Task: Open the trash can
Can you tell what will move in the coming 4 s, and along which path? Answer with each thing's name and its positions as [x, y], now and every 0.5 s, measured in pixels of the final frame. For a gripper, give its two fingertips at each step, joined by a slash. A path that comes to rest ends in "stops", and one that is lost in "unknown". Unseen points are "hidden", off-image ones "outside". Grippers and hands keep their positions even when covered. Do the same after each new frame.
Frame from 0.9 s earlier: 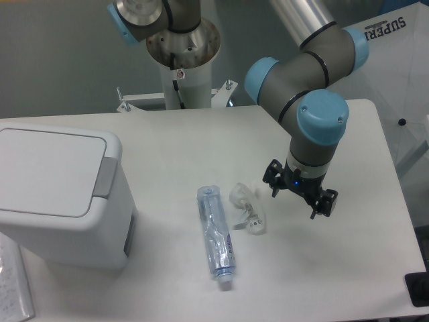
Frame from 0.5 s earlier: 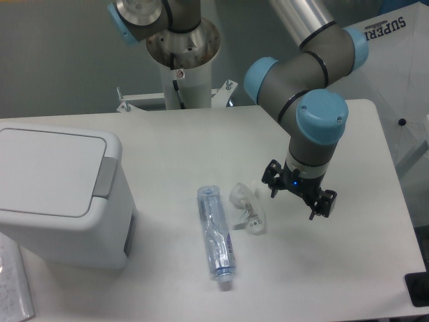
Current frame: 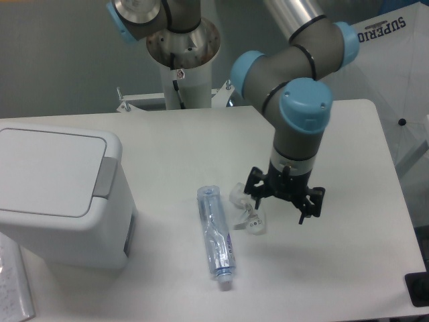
white trash can lid: [47, 172] [47, 172] [47, 172] [47, 172] [47, 172] [47, 172] [22, 144] [2, 127] [1, 136]
gripper: [301, 217]/[261, 203] [271, 228]/[227, 221] [236, 212]/[184, 207] [163, 188]/[110, 176] [163, 192]/[112, 180] [160, 195]/[110, 184] [160, 197]/[111, 186] [160, 197]/[108, 185] [212, 214]/[160, 204]

